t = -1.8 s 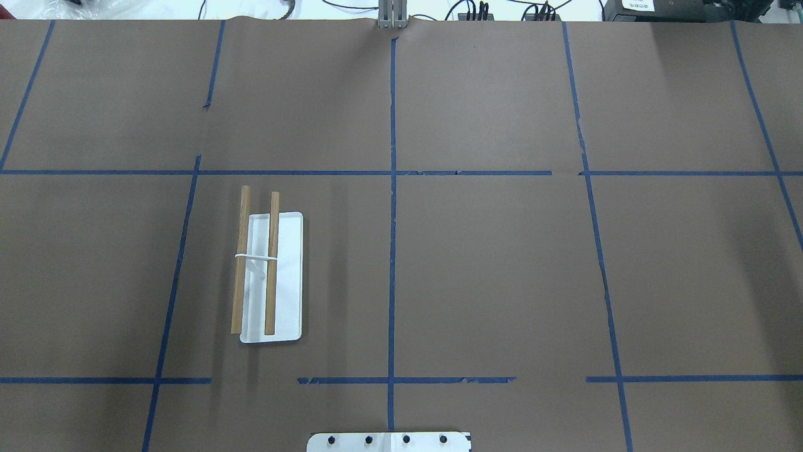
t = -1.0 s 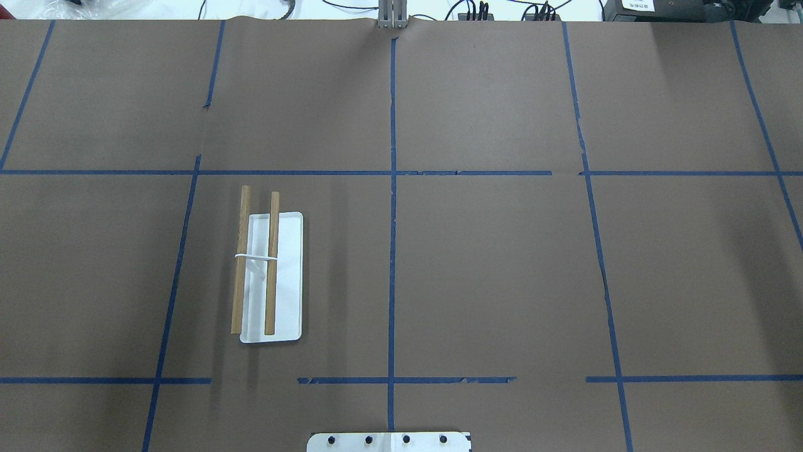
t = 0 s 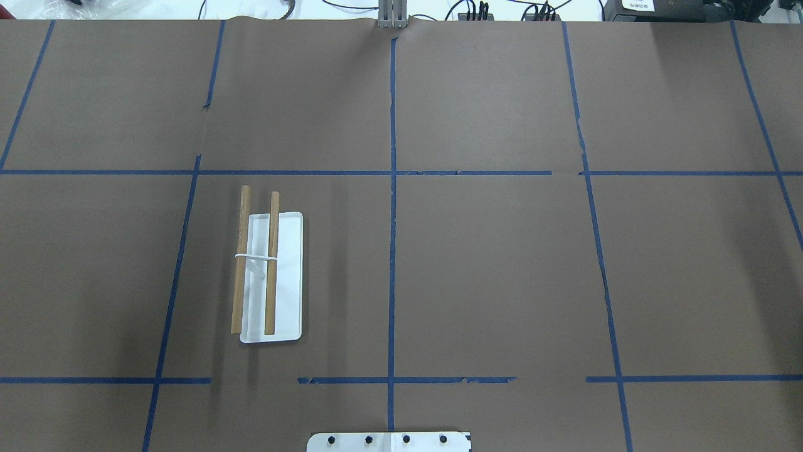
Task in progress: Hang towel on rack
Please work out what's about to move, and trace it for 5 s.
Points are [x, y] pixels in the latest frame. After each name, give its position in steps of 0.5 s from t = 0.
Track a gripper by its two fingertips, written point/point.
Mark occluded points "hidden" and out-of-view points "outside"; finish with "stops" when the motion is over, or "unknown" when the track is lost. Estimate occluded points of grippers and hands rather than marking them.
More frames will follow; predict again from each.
purple towel: hidden hidden hidden hidden hidden hidden [790, 215] [681, 205] [571, 194] [460, 194] [420, 220]
robot's left gripper: outside outside outside outside outside outside outside outside [49, 56]/[96, 61] [235, 111]/[269, 96] [321, 144]/[355, 120]
robot's right gripper: outside outside outside outside outside outside outside [709, 126]/[710, 125] [574, 127]/[575, 127] [470, 151]/[471, 151] [418, 180]/[418, 179]

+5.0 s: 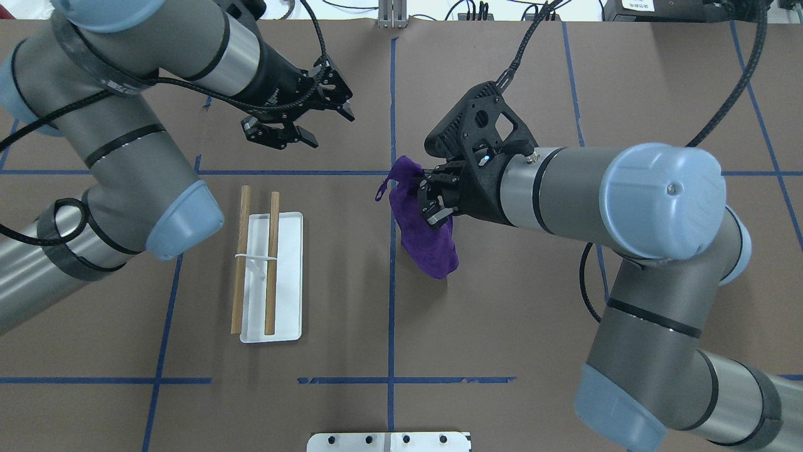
purple towel: [422, 220] [405, 228] [405, 229] [408, 229] [406, 229] [371, 232] [327, 228] [269, 232] [257, 232] [252, 231] [248, 230]
robot's left gripper: [315, 140]/[349, 117] [361, 176]/[395, 152] [378, 206]/[411, 186] [397, 203]/[398, 202] [395, 203]/[397, 202] [370, 205]/[371, 205] [322, 206]/[323, 205] [249, 213]/[250, 213] [215, 222]/[216, 222] [206, 221]/[207, 221] [201, 217]/[202, 218]
robot's right gripper: [421, 178]/[422, 177] [403, 187]/[404, 186] [400, 187]/[401, 186] [400, 186]/[401, 185] [399, 195]/[404, 190] [434, 222]/[465, 184] [516, 197]/[552, 162] [605, 176]/[644, 146] [684, 173]/[722, 142] [706, 171]/[743, 141] [711, 172]/[749, 142]

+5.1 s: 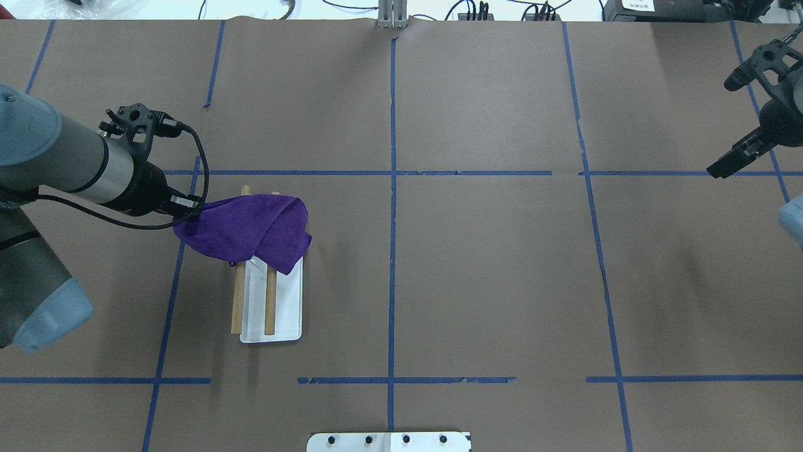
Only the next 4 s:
purple towel: [247, 230] [265, 232] stops
robot's left gripper: [200, 216]/[202, 217] [157, 189]/[190, 200] [23, 157]/[71, 171] outside outside outside outside stops
robot's right gripper: [713, 173]/[751, 143] [760, 185]/[802, 160] outside outside stops

